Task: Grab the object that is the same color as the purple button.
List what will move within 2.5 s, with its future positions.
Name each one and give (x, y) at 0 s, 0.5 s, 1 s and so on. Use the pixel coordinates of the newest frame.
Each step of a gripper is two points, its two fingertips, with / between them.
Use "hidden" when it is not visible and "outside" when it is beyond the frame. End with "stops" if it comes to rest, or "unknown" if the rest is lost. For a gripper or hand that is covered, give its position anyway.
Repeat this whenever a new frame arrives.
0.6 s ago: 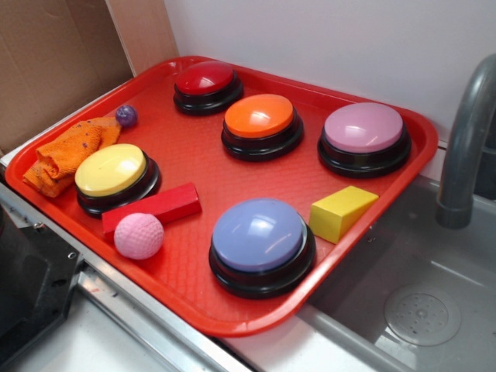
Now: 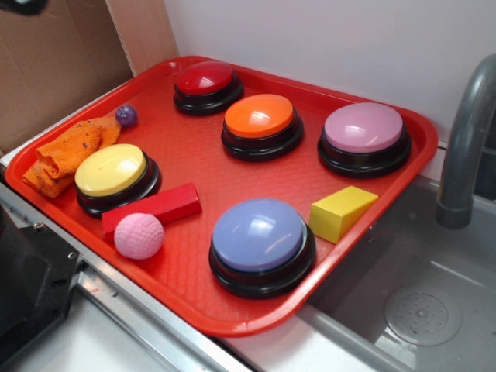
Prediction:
robot's right gripper: outside/(38, 7) (51, 39)/(92, 46) (81, 85)/(122, 92) (103, 101)/(143, 113) (121, 109)/(150, 119) (123, 110)/(148, 117)

